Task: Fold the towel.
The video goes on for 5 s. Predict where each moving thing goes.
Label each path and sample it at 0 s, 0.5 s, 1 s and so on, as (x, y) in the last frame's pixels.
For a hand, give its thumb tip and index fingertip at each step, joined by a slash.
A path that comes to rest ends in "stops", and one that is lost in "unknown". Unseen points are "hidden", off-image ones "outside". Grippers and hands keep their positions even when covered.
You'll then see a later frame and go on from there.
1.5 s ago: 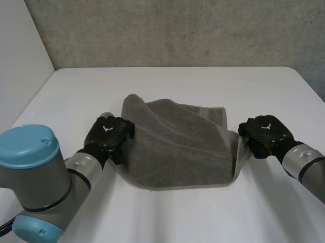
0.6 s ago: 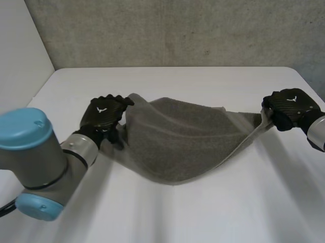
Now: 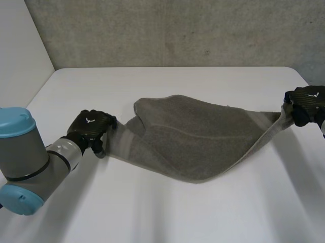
gray towel: (195, 137) (197, 137) (198, 136) (199, 136) (200, 135) (188, 112) (175, 68) (177, 30) (164, 110) (171, 136) (174, 138)
left black-gloved robot hand: (101, 156)/(114, 128) (104, 156)/(118, 128) (107, 156)/(122, 128) (111, 151)/(125, 128) (117, 139)/(125, 128) (89, 91)/(98, 72) (50, 38)/(61, 13) outside (87, 131)/(96, 118) (80, 146)/(92, 129) (79, 156)/(94, 136)
right black-gloved robot hand: (298, 123)/(287, 103) (296, 126)/(284, 106) (293, 129)/(281, 109) (291, 131)/(279, 112) (289, 134)/(277, 114) (292, 128)/(280, 110) outside outside (242, 125)/(226, 106) (275, 137)/(261, 117) (280, 143)/(267, 123)

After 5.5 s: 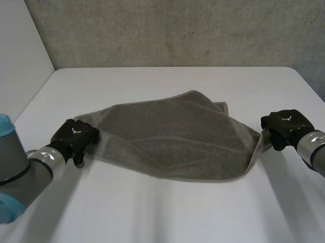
gray towel: (175, 138) (178, 135) (178, 136) (178, 136) (179, 130) (180, 134) (178, 58) (171, 113) (169, 133) stops
left black-gloved robot hand: (80, 165)/(96, 141) (88, 144)/(100, 128) (88, 143)/(101, 126) (88, 145)/(102, 127) (84, 125)/(95, 109) (72, 91)/(83, 76) (63, 26)/(74, 14) (85, 115)/(95, 99) (94, 150)/(107, 131) (99, 158)/(113, 138) (100, 159)/(114, 139)
right black-gloved robot hand: (277, 147)/(264, 128) (277, 149)/(264, 129) (278, 148)/(265, 129) (278, 148)/(265, 129) (283, 139)/(270, 118) (300, 74)/(285, 52) outside (256, 137)/(241, 117) (255, 142)/(240, 122) (255, 148)/(240, 128) (254, 150)/(239, 130)

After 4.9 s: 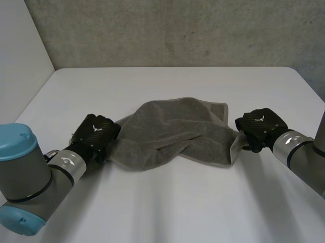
gray towel: (168, 134) (168, 134) (180, 118) (192, 102) (188, 110) (188, 126) (188, 141) (187, 144) stops
left black-gloved robot hand: (101, 160)/(114, 140) (99, 155)/(112, 135) (65, 109)/(78, 87) (31, 62)/(45, 38) (74, 53)/(84, 40) (69, 97)/(79, 78) (63, 141)/(75, 116) (74, 144)/(86, 115) (88, 137)/(102, 104) (103, 130)/(118, 93) (100, 140)/(117, 94)
right black-gloved robot hand: (254, 149)/(239, 130) (254, 151)/(239, 132) outside outside (280, 24)/(272, 8) (295, 74)/(282, 56) (310, 124)/(293, 104) (306, 130)/(290, 105) (297, 126)/(285, 95) (288, 123)/(279, 85) (278, 172)/(258, 130)

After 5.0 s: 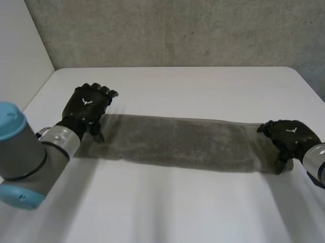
gray towel: (185, 143) (183, 141) (184, 144) (185, 147) (187, 149) (188, 149) (189, 148) (188, 149) (181, 149) (174, 150) (174, 150)
left black-gloved robot hand: (100, 140)/(117, 94) (101, 148)/(118, 101) (113, 148)/(133, 98) (125, 147)/(147, 96) (136, 147)/(159, 96) (139, 152)/(160, 103) (143, 157)/(161, 110) (142, 158)/(158, 112) (127, 144)/(138, 95) (112, 130)/(118, 78) (157, 160)/(168, 112)
right black-gloved robot hand: (278, 172)/(258, 130) (288, 161)/(278, 142) (260, 157)/(243, 131) (232, 153)/(209, 120) (212, 151)/(184, 114) (224, 160)/(201, 128) (236, 169)/(218, 142) (239, 176)/(224, 152) (206, 172)/(181, 143) (173, 169)/(139, 134) (204, 159)/(186, 120)

